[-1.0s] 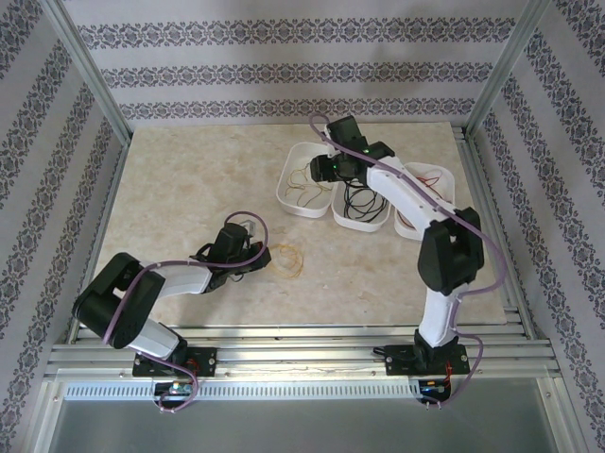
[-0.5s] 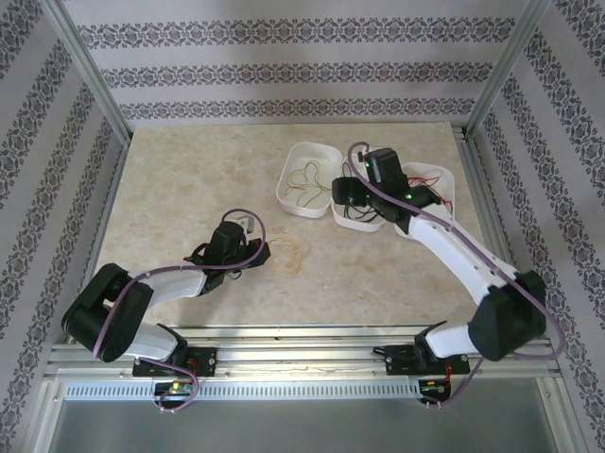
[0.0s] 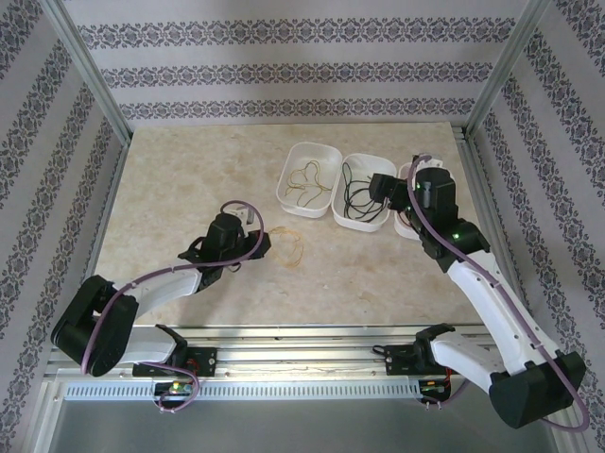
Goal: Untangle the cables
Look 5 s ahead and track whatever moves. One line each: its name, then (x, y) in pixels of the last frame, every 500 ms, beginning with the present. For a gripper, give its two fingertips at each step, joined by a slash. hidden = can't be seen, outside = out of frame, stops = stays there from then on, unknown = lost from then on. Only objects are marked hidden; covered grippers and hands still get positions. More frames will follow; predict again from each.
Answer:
thin yellow cable: (285, 245) (294, 223) (304, 199) (315, 176) (312, 176) (309, 179) (307, 181) stops
robot's left gripper: (269, 239)/(269, 239) (276, 216)/(276, 216) (286, 191)/(286, 191) (298, 165)/(298, 165) (297, 165)/(297, 165) (295, 171)/(296, 171) (290, 169)/(299, 170) (265, 149)/(296, 153) (209, 196)/(244, 196) (181, 224)/(217, 222) (176, 232)/(213, 233)
robot's right gripper: (379, 178)/(414, 186) (394, 183)/(427, 197) (398, 187)/(430, 202) (397, 189)/(430, 204) (398, 190)/(431, 206) (397, 191)/(430, 206) (396, 190)/(428, 205) (396, 190)/(428, 205) (399, 193)/(431, 207) (406, 204)/(440, 217) (408, 211)/(445, 217)

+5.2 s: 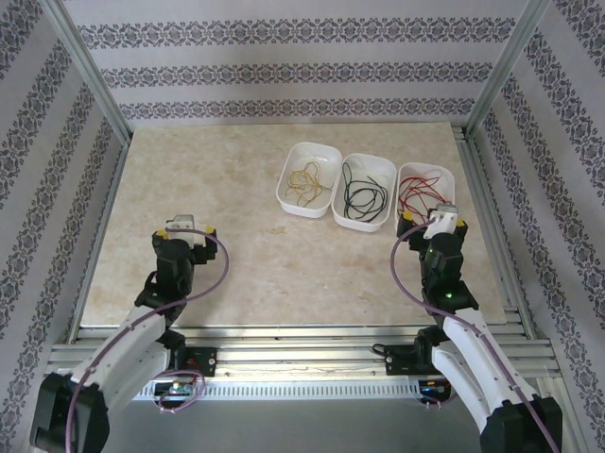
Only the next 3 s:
robot's left gripper: (170, 229)/(206, 229) (169, 221)/(203, 219) (179, 218)/(210, 219) (186, 207)/(216, 210) stops
robot's right gripper: (411, 212)/(448, 217) (422, 211)/(458, 218) (409, 210)/(444, 213) (392, 216)/(424, 215) (387, 209)/(418, 206) (397, 207)/(428, 209) (398, 207)/(429, 209)

